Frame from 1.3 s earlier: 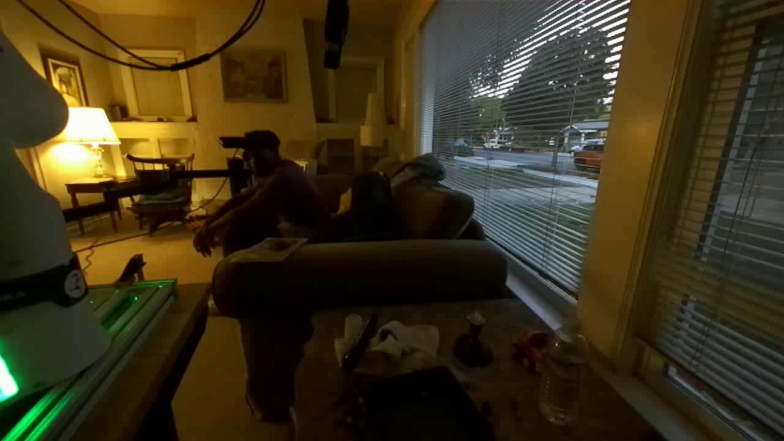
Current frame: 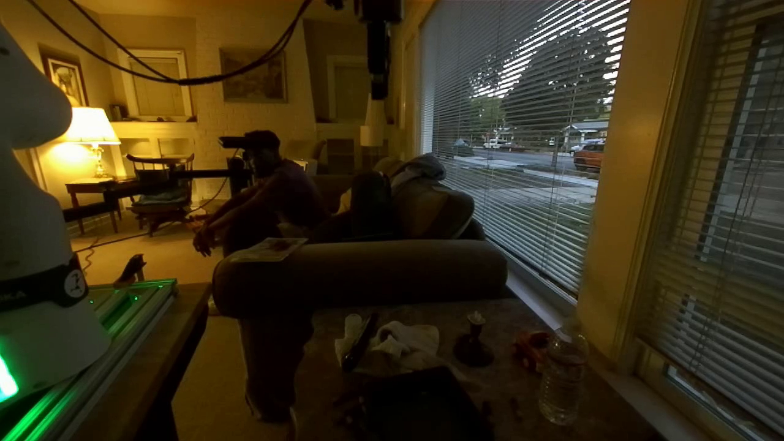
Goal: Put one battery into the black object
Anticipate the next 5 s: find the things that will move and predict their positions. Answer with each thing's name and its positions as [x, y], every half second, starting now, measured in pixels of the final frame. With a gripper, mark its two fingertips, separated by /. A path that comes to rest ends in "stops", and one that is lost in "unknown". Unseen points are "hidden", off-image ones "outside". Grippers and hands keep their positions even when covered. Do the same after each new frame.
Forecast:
gripper: [378, 98]/[383, 96] [440, 189]/[447, 183] [462, 263]/[465, 248] [482, 316]/[478, 291] [486, 315]/[481, 291] [489, 360]/[480, 331] [522, 384]/[506, 352] [532, 395]/[515, 363] [527, 408]/[511, 376] [525, 420]/[510, 386] [528, 424]/[514, 391]

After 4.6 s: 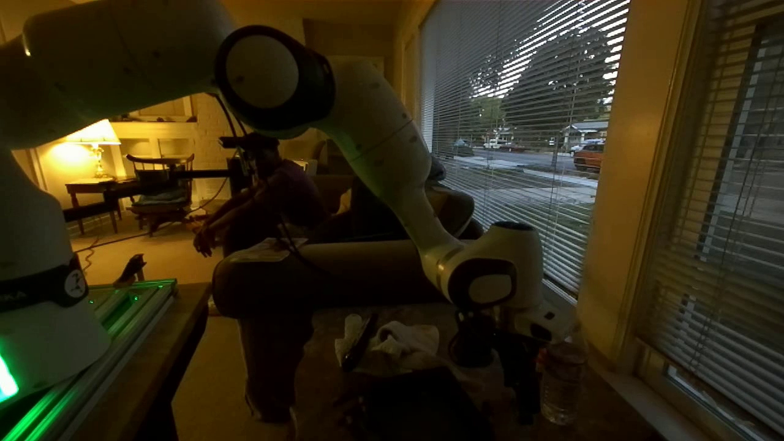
small dark battery: [516, 410] [516, 411] [522, 415] [523, 405] [496, 380] [455, 375] [439, 391] [447, 404] [453, 412] [445, 419] [445, 419]
gripper: [526, 421]/[511, 387] [527, 424]/[515, 394] [524, 419]/[516, 401] [525, 415]/[518, 397] [500, 377]/[496, 363] [450, 372]/[449, 359] [435, 405]/[433, 388] [441, 412]/[438, 394] [449, 412]/[442, 393] [451, 414]/[438, 390] [468, 365]/[445, 337]

